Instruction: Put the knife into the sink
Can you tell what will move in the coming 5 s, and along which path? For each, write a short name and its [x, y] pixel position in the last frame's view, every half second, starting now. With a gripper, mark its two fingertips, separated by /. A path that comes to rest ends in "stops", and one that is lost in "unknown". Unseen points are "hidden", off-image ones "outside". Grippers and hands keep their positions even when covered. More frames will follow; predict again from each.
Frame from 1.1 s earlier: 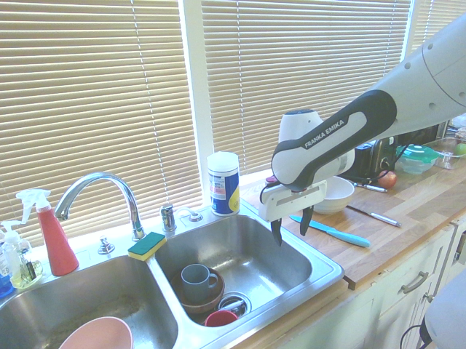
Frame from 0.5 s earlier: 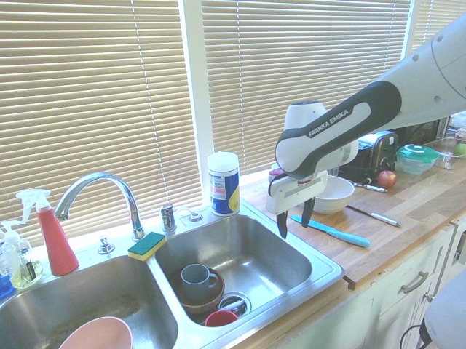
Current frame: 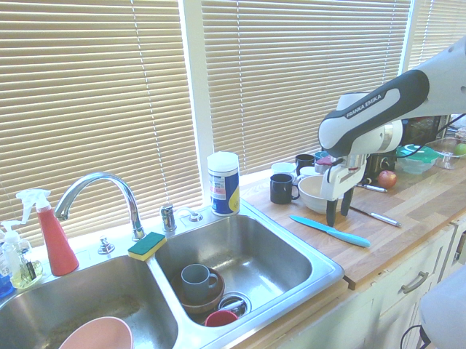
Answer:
blue plastic knife: [331, 231] [331, 231] [331, 231] [331, 231] [330, 232] [329, 232] [329, 224] [318, 202] [285, 201] [246, 231] [240, 263]
robot gripper: [331, 226]/[344, 216] [332, 236]/[344, 224] [334, 245]/[344, 232] [334, 245]/[342, 233] [335, 241]/[340, 234] [336, 240]/[340, 234] [336, 231]/[341, 225] [323, 209]/[329, 203] [287, 208]/[294, 204] [247, 237]/[255, 233] [242, 272]/[250, 267]

